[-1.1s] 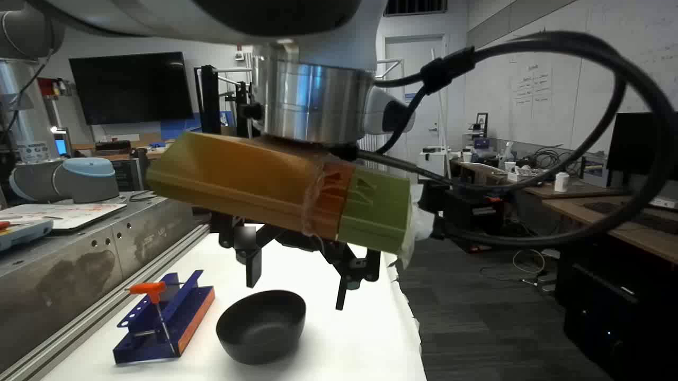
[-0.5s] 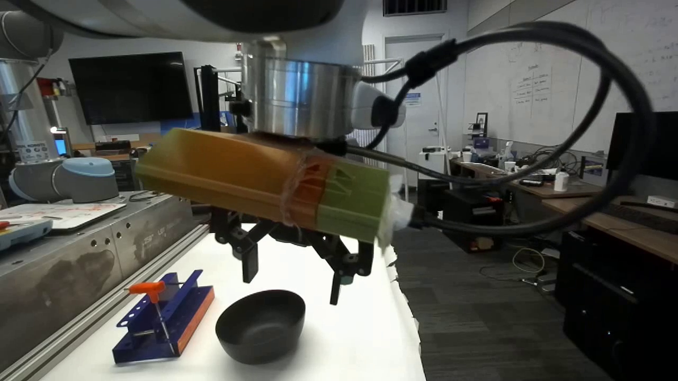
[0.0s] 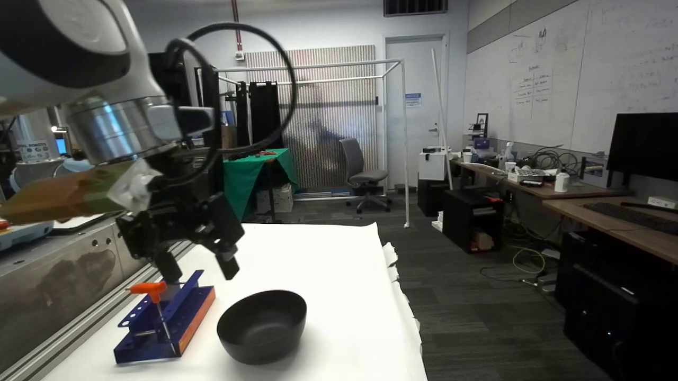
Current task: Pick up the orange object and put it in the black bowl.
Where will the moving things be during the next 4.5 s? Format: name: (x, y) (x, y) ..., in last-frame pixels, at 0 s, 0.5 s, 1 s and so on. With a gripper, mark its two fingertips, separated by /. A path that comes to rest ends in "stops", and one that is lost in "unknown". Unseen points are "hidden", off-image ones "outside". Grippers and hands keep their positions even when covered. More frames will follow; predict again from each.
orange T-handle hex key: (155, 304) (155, 304) (155, 304) (157, 300) (160, 297) (166, 267) (204, 249) (247, 284) (246, 310) (244, 315)
gripper: (232, 276)/(178, 281) (179, 274)/(127, 295) (178, 277)/(126, 304) (176, 285)/(140, 307) (166, 292)/(156, 299) (163, 255)/(152, 261) (210, 232)/(202, 240) (246, 278)/(239, 286) (249, 297)/(234, 310) (236, 298)/(198, 326)

